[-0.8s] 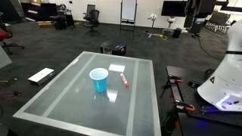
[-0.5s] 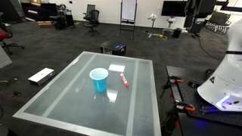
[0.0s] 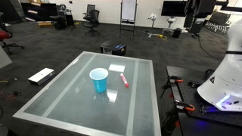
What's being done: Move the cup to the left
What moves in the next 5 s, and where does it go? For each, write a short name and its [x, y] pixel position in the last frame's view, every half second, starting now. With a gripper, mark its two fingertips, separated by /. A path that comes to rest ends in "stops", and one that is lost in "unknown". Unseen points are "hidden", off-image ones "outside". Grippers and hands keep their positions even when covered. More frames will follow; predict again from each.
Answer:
gripper: [186, 28]/[193, 32] [172, 26]/[173, 30] [148, 24]/[141, 27] [132, 30]/[123, 34] [124, 42]/[114, 47] [120, 52]/[110, 58] [116, 59]/[106, 65] [113, 63]/[103, 70] [112, 67]/[103, 74] [111, 71]/[106, 75] [108, 73]/[108, 73]

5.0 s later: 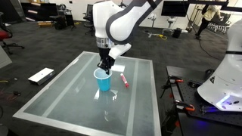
blue plastic cup: [103, 79] [100, 77] [90, 73] [90, 73] [87, 75] [80, 78] [72, 84] [64, 89] [61, 91] stops
gripper: [108, 73]/[108, 73] [106, 72]/[105, 72] [96, 67]/[96, 67] [96, 67]/[95, 67] [93, 69]/[92, 70] [86, 72]/[86, 72] [76, 77]/[76, 78] [70, 81]/[69, 82] [66, 84]/[66, 84] [67, 82]/[63, 87] [66, 75]/[56, 86]

